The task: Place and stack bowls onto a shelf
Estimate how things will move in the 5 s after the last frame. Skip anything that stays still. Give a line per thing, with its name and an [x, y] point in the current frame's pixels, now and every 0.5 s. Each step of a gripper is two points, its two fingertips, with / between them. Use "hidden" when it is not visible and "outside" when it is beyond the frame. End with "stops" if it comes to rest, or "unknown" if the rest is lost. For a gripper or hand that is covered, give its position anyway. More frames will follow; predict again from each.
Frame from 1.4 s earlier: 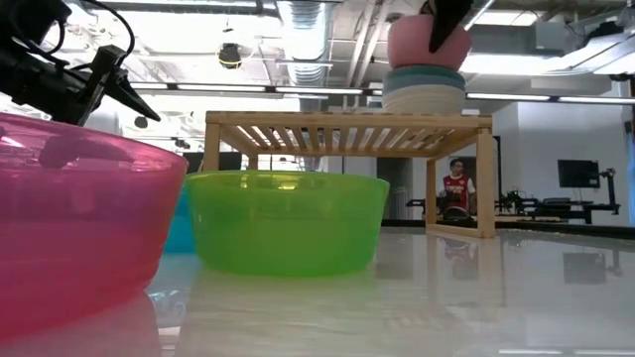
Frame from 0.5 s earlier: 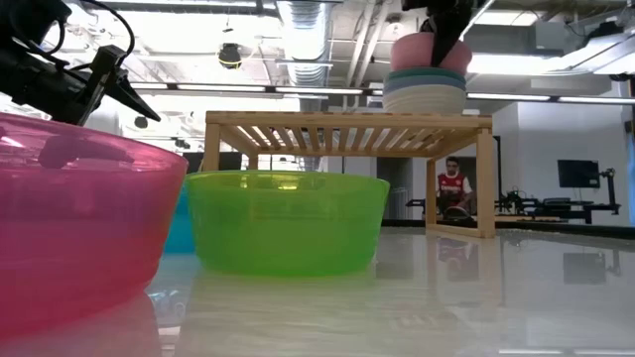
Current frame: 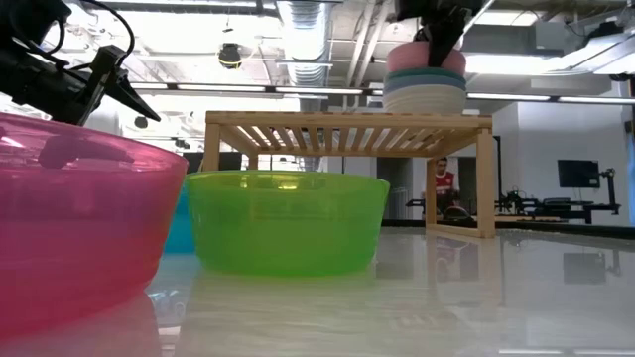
pale pink bowl: [426, 67] [426, 66] [426, 64] [427, 70] [427, 76] stops
robot's left gripper: [138, 157]/[159, 121] [138, 156]/[159, 121] [138, 156]/[159, 121] [138, 156]/[159, 121] [138, 156]/[159, 121] [137, 156]/[159, 121] [142, 150]/[160, 110] [166, 112]/[170, 56] [148, 173]/[158, 132] [141, 238]/[156, 217] [147, 235]/[152, 232]
robot's right gripper: [432, 76]/[432, 76] [433, 76]/[432, 77] [435, 74]/[430, 79] [423, 44]/[420, 48] [410, 34]/[410, 34] [417, 63]/[417, 63] outside outside outside outside outside

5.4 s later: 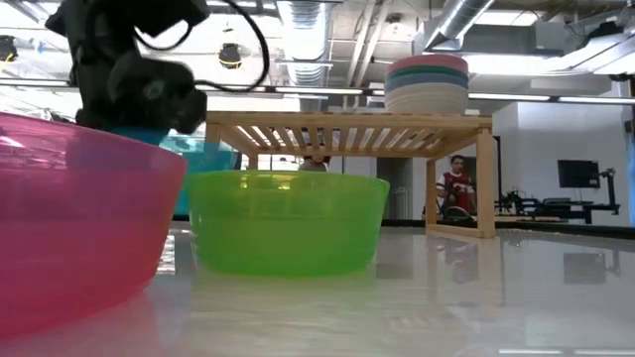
translucent blue bowl: [177, 174] [231, 52] [239, 11] [246, 4] [253, 5] [261, 4] [269, 3] [276, 7] [278, 21] [263, 61] [272, 83]
robot's left gripper: [150, 206]/[150, 206] [218, 96]/[218, 96] [231, 20]/[231, 20] [235, 9]/[235, 9] outside outside outside outside outside outside outside
robot's right gripper: outside outside outside outside outside outside outside outside [298, 30]/[298, 30] [276, 81]/[277, 81] [296, 99]/[296, 100]

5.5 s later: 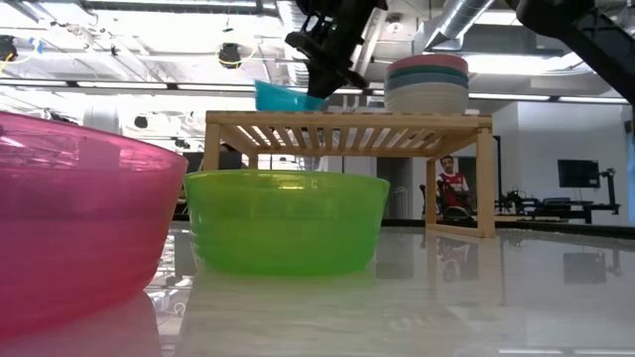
translucent orange bowl: hidden hidden hidden hidden hidden hidden hidden hidden hidden [114, 91] [211, 22]
robot's left gripper: outside outside [192, 4]/outside [33, 76]/outside outside outside outside outside outside [83, 115]/[83, 115] [193, 36]/[193, 36]
robot's right gripper: [310, 108]/[310, 108] [308, 107]/[314, 109] [322, 33]/[335, 43] outside outside/[365, 8] outside/[366, 8] outside/[369, 7] outside/[370, 6] outside/[370, 6] outside/[367, 3] outside

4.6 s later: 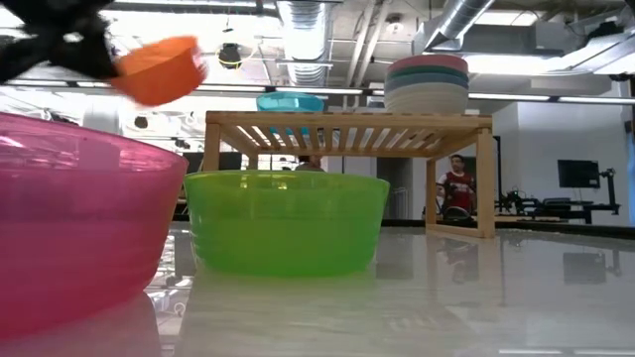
translucent orange bowl: [157, 71] [224, 10] [252, 2] [262, 2] [272, 2] [282, 2] [277, 2] [286, 16] [299, 37] [295, 70] [293, 95]
robot's left gripper: [129, 92]/[129, 92] [198, 19]/[198, 19] [226, 2]/[226, 2] outside outside outside outside outside outside outside outside
robot's right gripper: outside outside outside outside outside outside outside [304, 18]/[305, 18] [309, 52]/[309, 52] [313, 81]/[313, 82] [309, 102]/[310, 103]

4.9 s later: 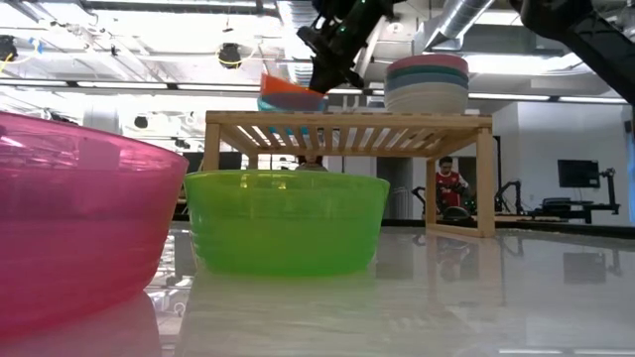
robot's left gripper: outside outside outside outside outside outside [186, 25]/outside [65, 97]/[49, 48] [24, 86]/outside outside outside
robot's right gripper: [308, 98]/[309, 98] [310, 103]/[313, 105] [308, 88]/[317, 94] [292, 67]/[292, 67] [283, 90]/[284, 91] [286, 68]/[288, 70] outside outside outside outside outside

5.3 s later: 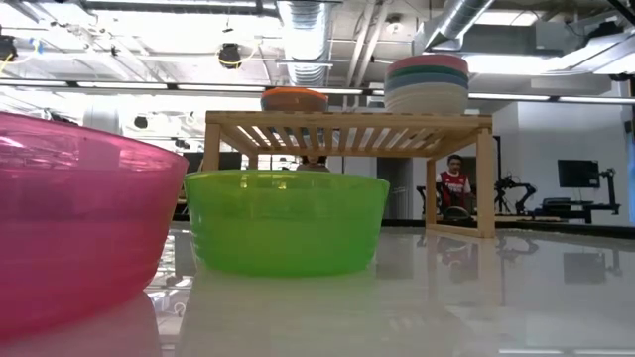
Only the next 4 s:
translucent magenta bowl: [62, 222] [62, 222] [62, 222] [91, 220] [142, 208] [197, 157] [252, 105] [296, 71] [299, 87]
translucent green bowl: [287, 222] [287, 222] [287, 222] [319, 223] [361, 223] stops
robot's right gripper: outside outside/[123, 19] [83, 118]/[114, 155] [166, 238]/[164, 233] [189, 202]/[188, 202] outside [275, 16]/[276, 16] [286, 70]/[286, 71] [297, 83]/[297, 83]

